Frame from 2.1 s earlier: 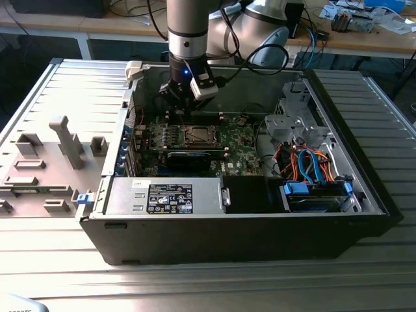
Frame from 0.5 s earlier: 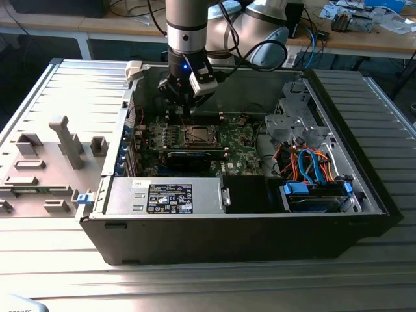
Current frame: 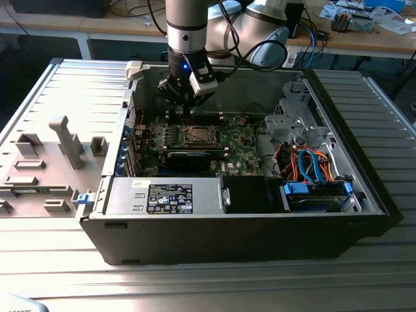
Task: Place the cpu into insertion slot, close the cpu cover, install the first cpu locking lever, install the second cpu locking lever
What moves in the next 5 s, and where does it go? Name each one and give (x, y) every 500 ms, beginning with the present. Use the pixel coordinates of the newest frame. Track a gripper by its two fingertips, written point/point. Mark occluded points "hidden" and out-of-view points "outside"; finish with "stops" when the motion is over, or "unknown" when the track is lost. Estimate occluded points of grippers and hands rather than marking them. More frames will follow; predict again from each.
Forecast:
gripper: (187, 118)/(187, 117) (187, 117)/(187, 117) (185, 117)/(185, 117) (182, 117)/(181, 117) (177, 117)/(176, 117) (171, 108)/(170, 108) (171, 108)/(171, 108) (173, 108)/(173, 108) (175, 108)/(175, 108) stops

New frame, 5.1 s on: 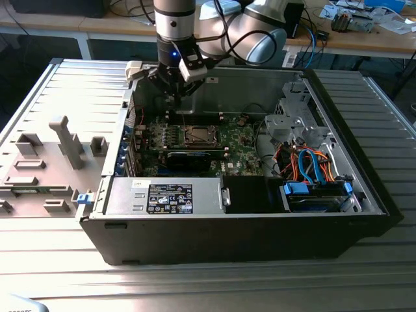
metal cpu locking lever: (183, 118) (186, 118) (189, 118) (191, 118) (193, 118) (194, 119) stops
gripper: (178, 108)/(178, 108) (180, 108)/(180, 108) (183, 108)/(182, 108) (184, 108)/(184, 108) (186, 108)/(186, 108) stops

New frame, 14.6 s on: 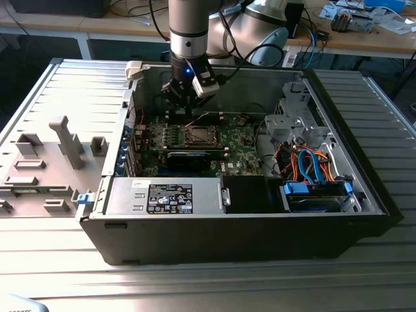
gripper: (188, 119)/(188, 119) (188, 119)/(188, 119) (188, 119)/(188, 119) (188, 119)/(188, 119) (188, 119)/(188, 119) (189, 119)/(188, 119) (190, 121)/(190, 121) (191, 123)/(191, 123) (193, 123)/(193, 123) (195, 124)/(195, 124) (198, 124)/(198, 124)

